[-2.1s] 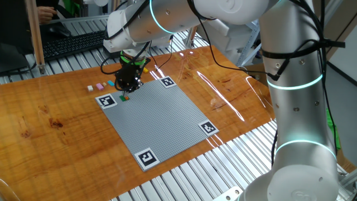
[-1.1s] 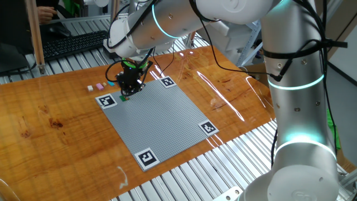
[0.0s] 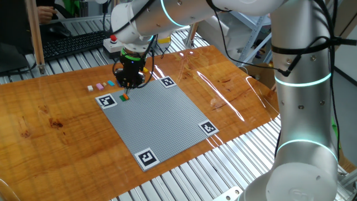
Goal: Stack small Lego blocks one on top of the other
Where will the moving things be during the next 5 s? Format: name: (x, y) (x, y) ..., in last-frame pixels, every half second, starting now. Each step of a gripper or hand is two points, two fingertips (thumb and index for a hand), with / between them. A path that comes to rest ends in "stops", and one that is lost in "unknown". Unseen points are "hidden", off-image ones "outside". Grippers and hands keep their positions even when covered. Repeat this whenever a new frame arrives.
gripper: (127, 93)/(127, 93) (124, 91)/(124, 91) (125, 86)/(125, 86) (122, 82)/(123, 82) (119, 79)/(123, 79) (119, 79)/(123, 78) (119, 80)/(123, 79) stops

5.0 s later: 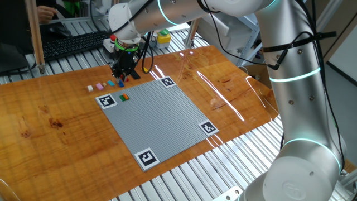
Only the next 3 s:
human hand: (54, 8)/(56, 14) (78, 26)/(83, 27) (88, 34)/(96, 33) (89, 35)/(97, 34) (89, 36)/(96, 36) stops

